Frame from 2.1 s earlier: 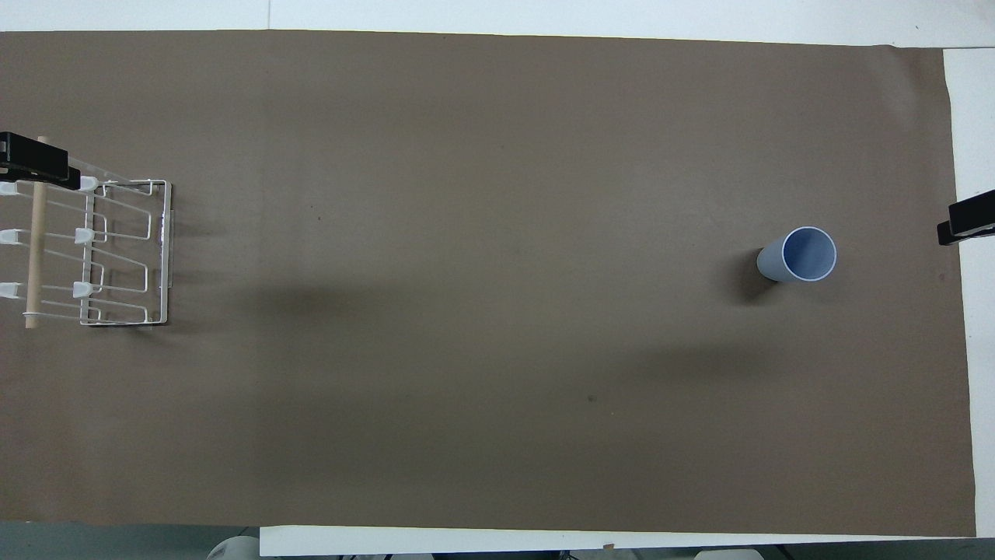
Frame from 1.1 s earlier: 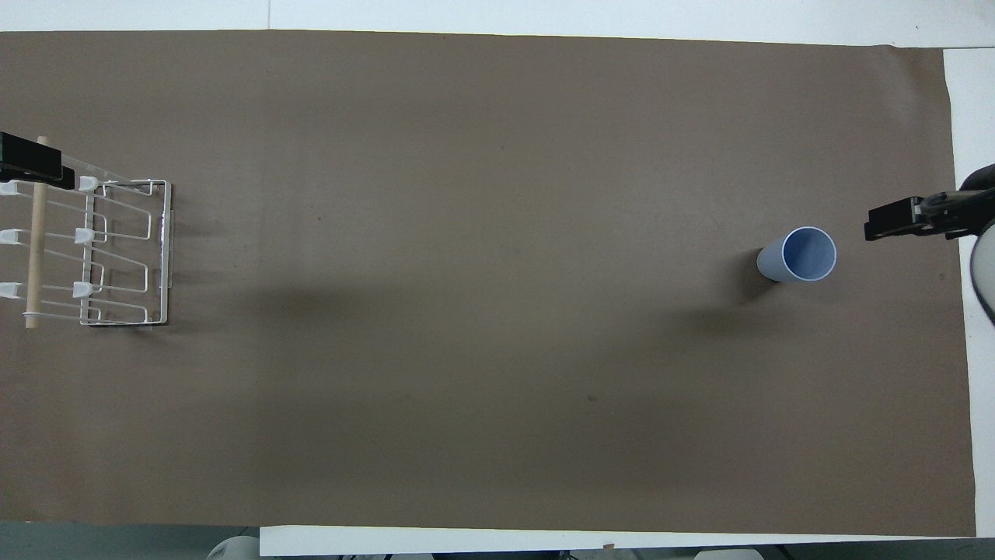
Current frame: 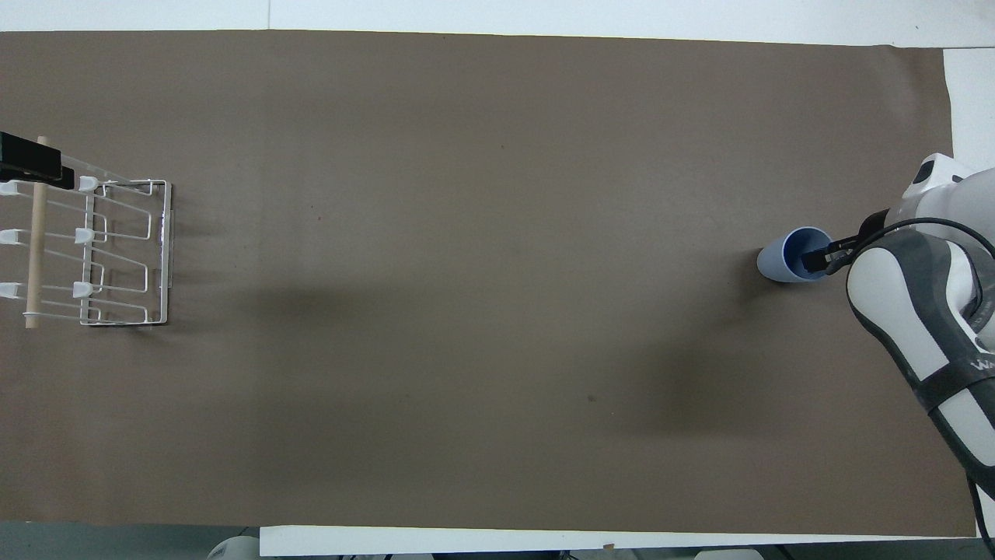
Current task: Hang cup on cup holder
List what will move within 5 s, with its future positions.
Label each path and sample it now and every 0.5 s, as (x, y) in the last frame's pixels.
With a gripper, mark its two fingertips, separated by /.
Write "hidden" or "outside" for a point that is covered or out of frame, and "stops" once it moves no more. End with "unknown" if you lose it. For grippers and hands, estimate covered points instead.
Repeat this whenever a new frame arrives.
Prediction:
blue plastic cup: (796, 255) (795, 261) (732, 242) (580, 238) (484, 246) (442, 258) (432, 264) (430, 268) stops
robot's left gripper: (60, 177)/outside (60, 177)/outside (59, 177)/outside (61, 185)/outside (118, 216)/(43, 243) (278, 202)/(242, 267) (358, 220)/(339, 292) (413, 235)/(403, 309) (431, 235)/(423, 307) (430, 237)/(426, 299) (426, 241)/(421, 303)
robot's right gripper: (843, 249)/(804, 261) (818, 255)/(816, 256) (768, 238)/(766, 239) (593, 245)/(591, 245) (514, 263)/(512, 261) (464, 277)/(462, 276) (462, 275)/(460, 274) (460, 284)/(458, 282) (456, 287)/(454, 286) (456, 287)/(454, 285) (483, 271)/(459, 250)

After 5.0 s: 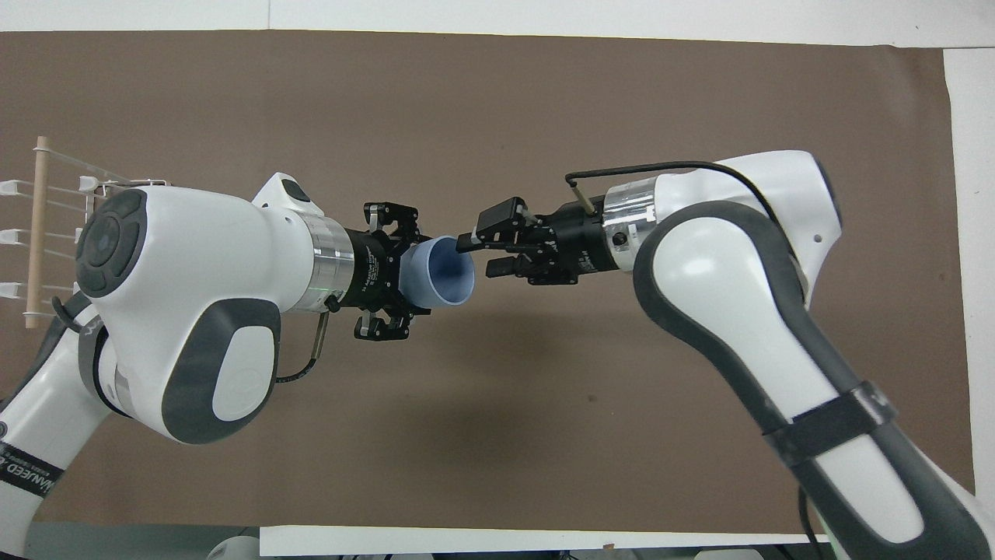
blue plastic cup: (428, 272) (330, 266) (188, 223) (37, 162) (24, 125) (27, 129) (21, 134) (32, 146) (50, 165) (56, 168) hidden
robot's left gripper: (426, 241)/(422, 302) (333, 242)/(325, 300) (162, 197)/(148, 256) (31, 135)/(8, 196) (48, 100)/(11, 150) (43, 114)/(7, 163) (38, 116)/(1, 165) (48, 132)/(11, 179) (71, 150)/(33, 194) (95, 158)/(54, 210) (103, 140)/(57, 194)
robot's right gripper: (480, 273)/(457, 254) (654, 229)/(604, 205) (844, 219)/(774, 206) outside/(932, 227) outside/(929, 246) outside/(921, 248) outside/(928, 249) stops

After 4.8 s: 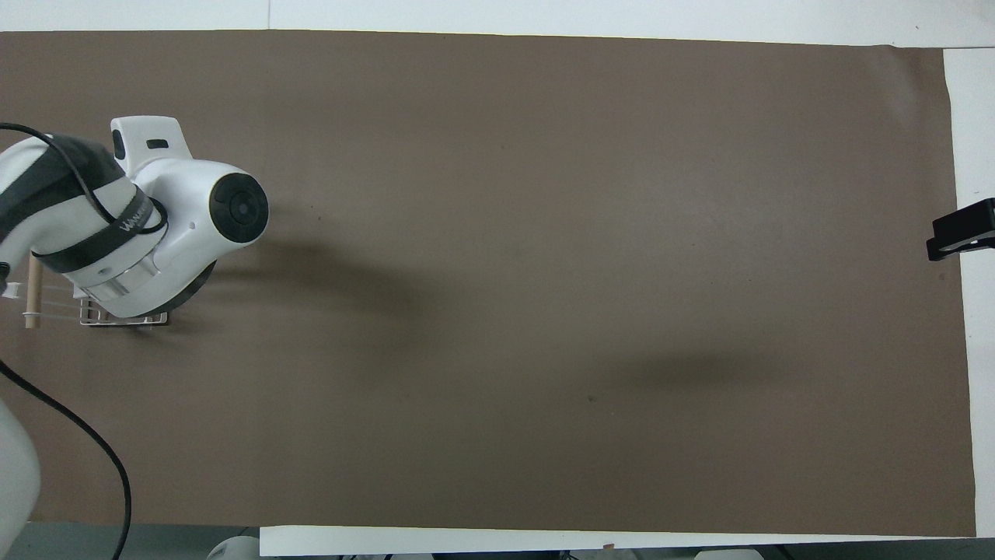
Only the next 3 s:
robot's left gripper: (104, 159)/(62, 211) (98, 121)/(50, 178) (110, 160)/(54, 212) (100, 206)/(20, 224) (59, 201)/outside (67, 200)/outside unknown

